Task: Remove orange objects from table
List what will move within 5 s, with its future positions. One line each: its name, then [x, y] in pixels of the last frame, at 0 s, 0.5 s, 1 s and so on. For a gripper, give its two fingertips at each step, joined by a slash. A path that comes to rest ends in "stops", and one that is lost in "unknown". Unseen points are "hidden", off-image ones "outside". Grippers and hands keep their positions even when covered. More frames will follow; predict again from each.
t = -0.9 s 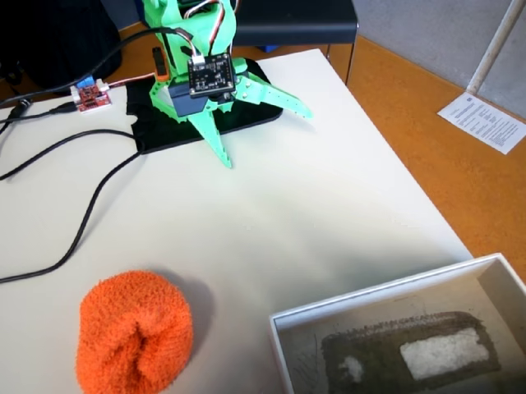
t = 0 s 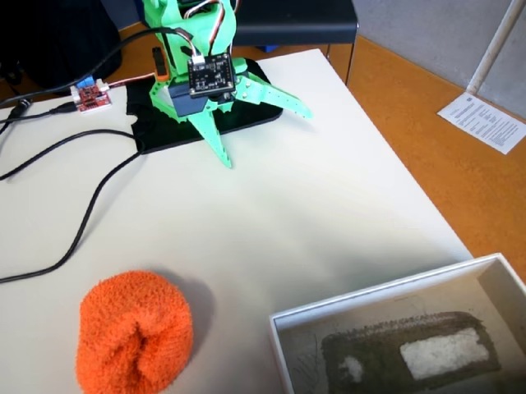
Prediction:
orange fuzzy rolled sock: [134, 333] [134, 333] [134, 333] [134, 333] [134, 333] [134, 333] [134, 333] [133, 334] [128, 336] [122, 338] [153, 332]
green gripper: [230, 168]/[312, 117] [230, 168]/[312, 117] [230, 168]/[312, 117] [230, 168]/[312, 117] [230, 168]/[312, 117] [221, 170]/[305, 122] [148, 206]/[275, 155] [60, 258]/[233, 204] [71, 288]/[196, 258] [82, 317]/[158, 312] [83, 332]/[117, 340]

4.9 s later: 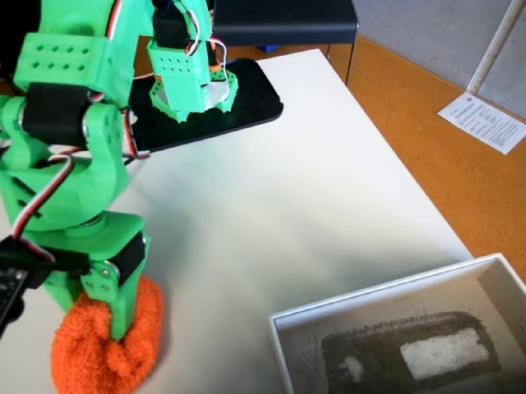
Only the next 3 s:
orange fuzzy rolled sock: [108, 340] [336, 302] [513, 253] [487, 164] [461, 75] [436, 30] [415, 167]

